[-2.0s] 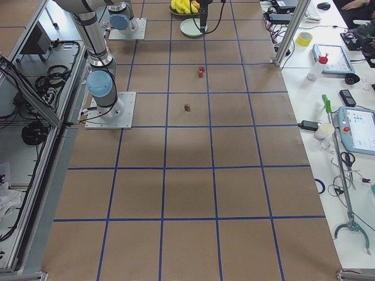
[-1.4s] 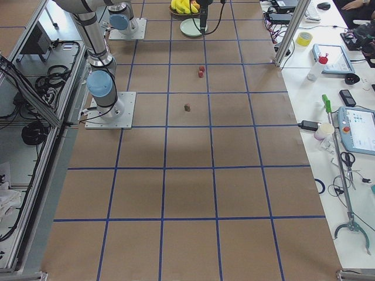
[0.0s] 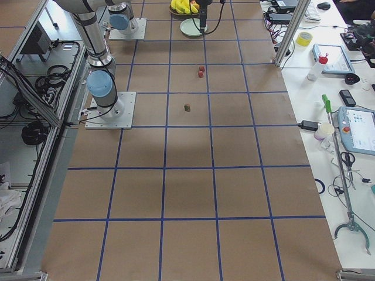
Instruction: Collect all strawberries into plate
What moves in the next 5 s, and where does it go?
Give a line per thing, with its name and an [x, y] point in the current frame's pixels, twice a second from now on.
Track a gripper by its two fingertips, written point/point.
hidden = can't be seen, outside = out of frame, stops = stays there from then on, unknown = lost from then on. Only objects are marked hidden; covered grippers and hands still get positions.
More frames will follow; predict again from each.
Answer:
robot's right gripper: [202, 21]/[202, 32] [203, 22]/[203, 33] [203, 22]/[203, 33] [203, 22]/[203, 33] [203, 22]/[203, 33] [205, 23]/[205, 34] [205, 30]/[205, 40] [208, 41]/[208, 51] [205, 52]/[206, 62] [201, 62]/[202, 70] [199, 66]/[200, 70]

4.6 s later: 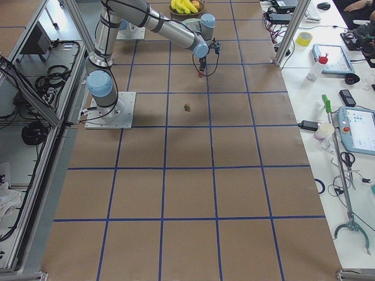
red strawberry: [202, 69] [197, 63] [193, 57] [190, 52] [190, 53] [190, 54] hidden hidden hidden hidden hidden
robot's left gripper: outside outside outside outside outside outside [202, 14]/[202, 21] [197, 35]/[197, 43] [191, 47]/[191, 55] [190, 51]/[190, 56] [192, 51]/[191, 54]
robot's right gripper: [200, 62]/[201, 71] [199, 66]/[200, 70] [198, 55]/[198, 59] [189, 48]/[188, 53] [193, 44]/[194, 54] [203, 48]/[203, 59] [203, 52]/[203, 63] [202, 59]/[202, 70] [200, 67]/[200, 77] [200, 70]/[200, 79] [200, 73]/[200, 78]

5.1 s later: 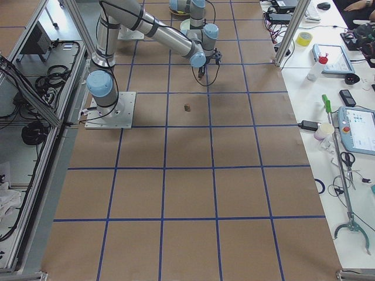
red strawberry: [200, 74] [198, 66] [196, 58] [194, 50] [191, 48] [190, 46] [190, 46] [190, 46] [191, 45] [192, 44] hidden
robot's left gripper: [194, 49]/[193, 52] [202, 33]/[201, 35] [200, 23]/[199, 26] [196, 25]/[195, 27] [196, 21]/[195, 27] [197, 24]/[196, 31] [194, 36]/[195, 43] [190, 42]/[191, 49] [190, 44]/[190, 49] [193, 43]/[193, 46] [200, 29]/[200, 32]
robot's right gripper: [200, 73]/[200, 77] [203, 66]/[203, 70] [198, 51]/[197, 55] [193, 48]/[193, 52] [199, 41]/[198, 51] [204, 53]/[205, 63] [197, 77]/[198, 89] [187, 100]/[188, 113] [185, 106]/[186, 114] [186, 108]/[186, 109] [192, 92]/[192, 92]

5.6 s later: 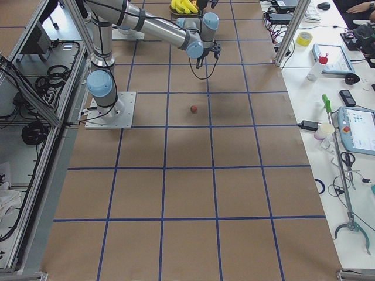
red strawberry with green top: [194, 109] [194, 109] [194, 109] [194, 109] [194, 109] [196, 109] [199, 110] [200, 107] [199, 89] [196, 62] [194, 52]
robot's left gripper: [199, 23]/[199, 25] [198, 21]/[198, 24] [198, 18]/[197, 24] [198, 18]/[197, 24] [198, 18]/[197, 24] [198, 17]/[197, 24] [198, 17]/[198, 24] [198, 17]/[198, 24] [199, 16]/[199, 22] [200, 11]/[199, 18] [199, 10]/[199, 17]
robot's right gripper: [197, 68]/[197, 68] [196, 85]/[196, 87] [189, 103]/[191, 113] [190, 107]/[192, 114] [193, 111]/[193, 111] [193, 110]/[194, 112] [197, 108]/[198, 115] [199, 108]/[200, 113] [201, 88]/[201, 93] [197, 55]/[197, 60] [192, 48]/[192, 52]

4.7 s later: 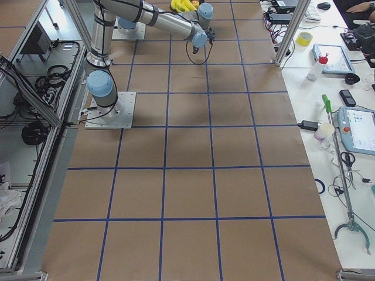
red strawberry with green top: [195, 51] [193, 53] [192, 55] [192, 55] [192, 55] [192, 55] [192, 55] [194, 51] [198, 41] [202, 33] hidden
robot's left gripper: [199, 10]/[199, 17] [199, 11]/[199, 17] [200, 12]/[200, 18] [203, 22]/[202, 29] [199, 41]/[199, 47] [195, 50]/[196, 57] [192, 52]/[193, 59] [192, 55]/[192, 58] [196, 48]/[195, 51] [201, 31]/[201, 34] [199, 25]/[198, 28]
robot's right gripper: [194, 49]/[194, 53] [191, 48]/[191, 53] [194, 38]/[195, 49] [197, 33]/[198, 44] [205, 29]/[206, 40] [206, 26]/[208, 37] [208, 26]/[211, 37] stops

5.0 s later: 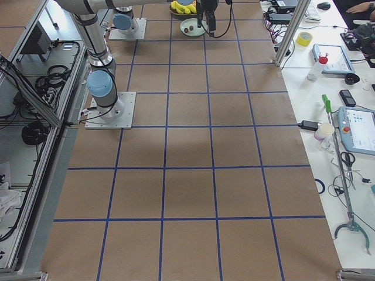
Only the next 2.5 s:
robot's left gripper: [199, 25]/[198, 28] [199, 20]/[199, 27] outside/[203, 5] outside outside outside

